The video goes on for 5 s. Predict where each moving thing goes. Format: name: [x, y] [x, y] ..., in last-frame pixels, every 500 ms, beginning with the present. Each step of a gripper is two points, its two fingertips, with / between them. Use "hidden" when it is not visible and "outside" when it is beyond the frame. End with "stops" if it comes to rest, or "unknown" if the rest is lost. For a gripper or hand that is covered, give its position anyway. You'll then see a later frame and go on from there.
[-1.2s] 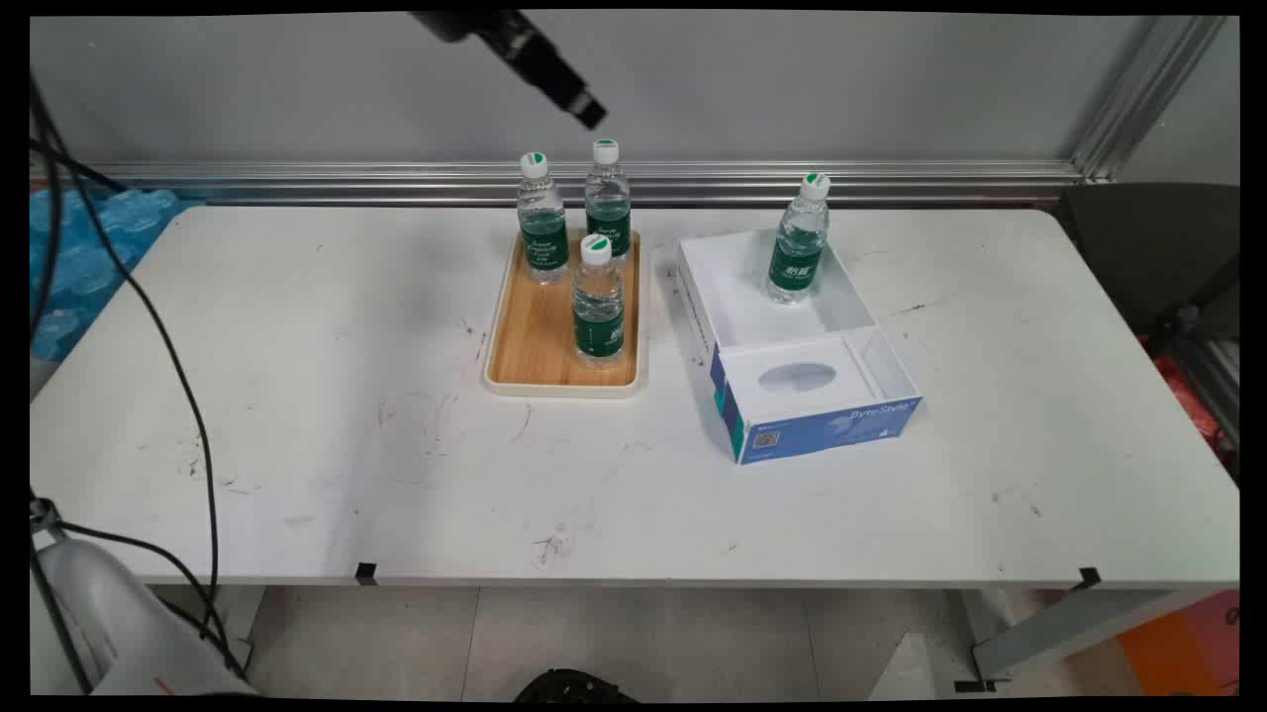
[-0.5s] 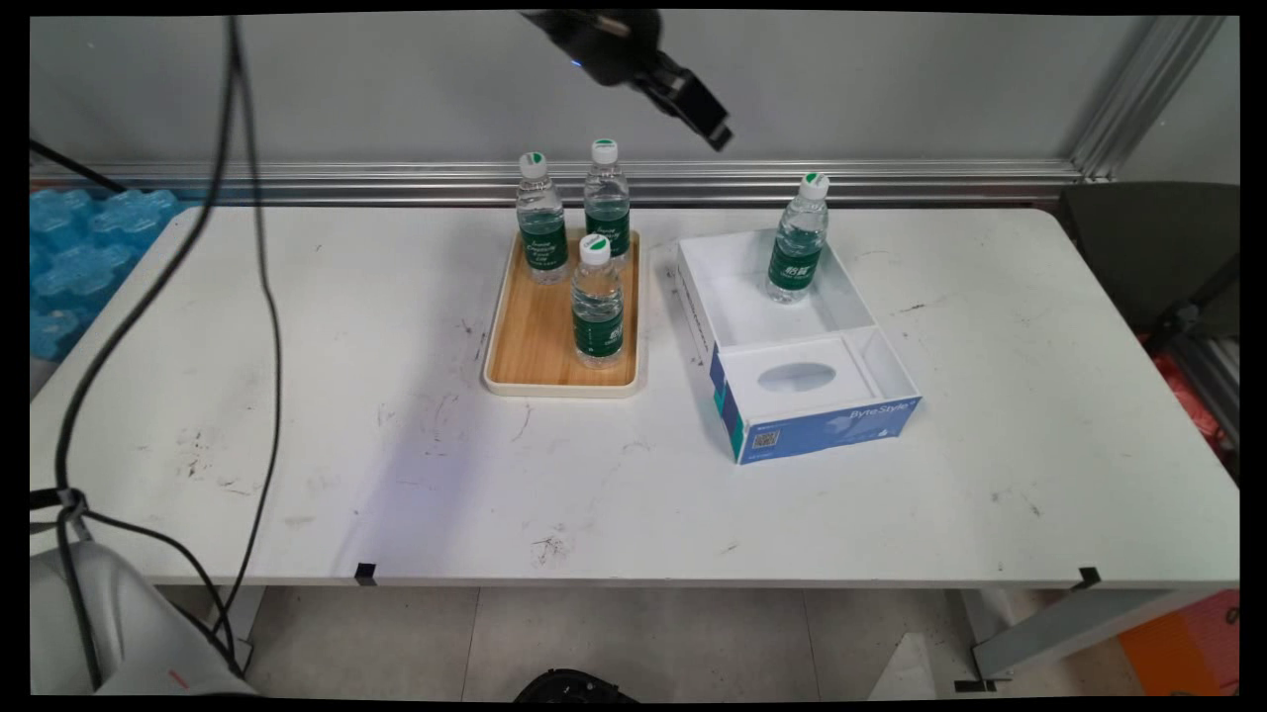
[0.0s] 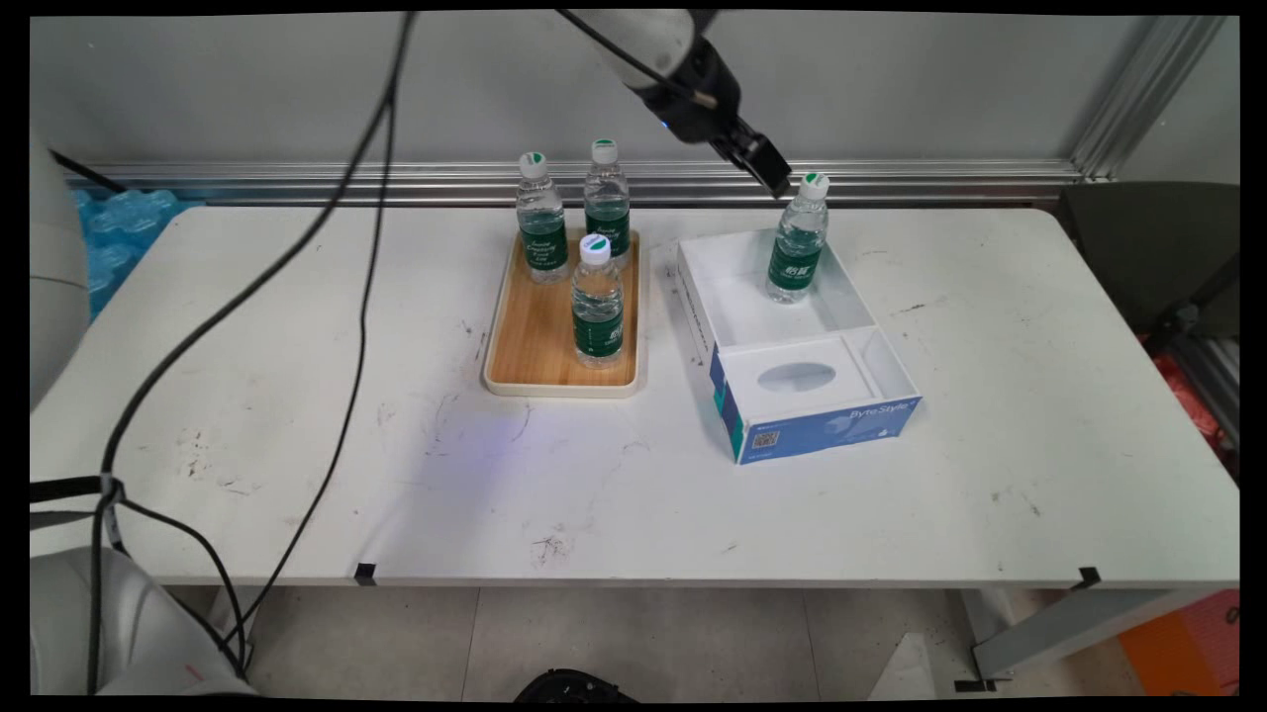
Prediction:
water bottle with green label: [798, 241] [798, 241] [798, 241] [800, 227] [802, 211] [804, 192] [790, 139] [713, 110] [635, 88] [546, 114] [509, 168]
black robot gripper: [786, 190]/[774, 162] [806, 215]/[792, 184] [827, 240]/[809, 207] [831, 227]/[815, 198] [833, 209]/[820, 185] [836, 187]/[824, 168] [827, 128]/[814, 110] [750, 95]/[740, 79] [670, 71]/[664, 55] [575, 99]/[574, 81] [535, 168]/[536, 146]

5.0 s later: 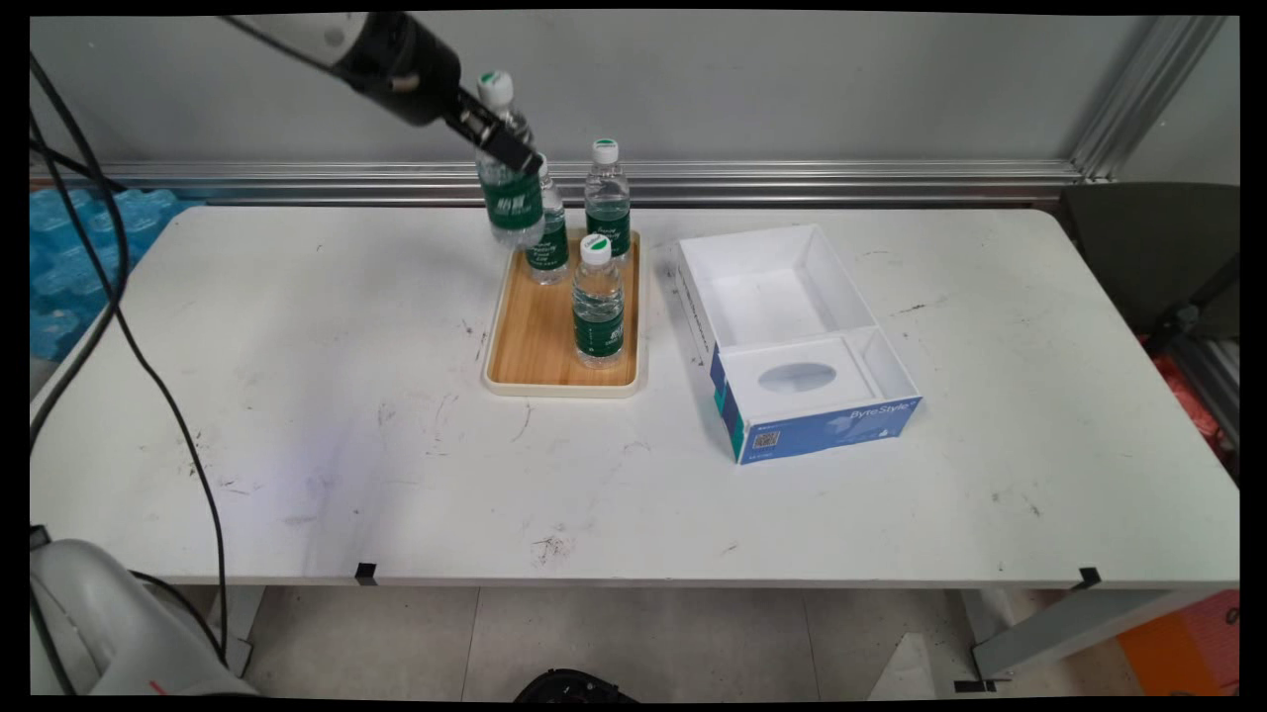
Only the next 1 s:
water bottle with green label: [509, 168] [520, 211] [530, 254]
black robot gripper: [535, 168]/[536, 146] [542, 213]/[544, 192] [549, 259]/[551, 237]

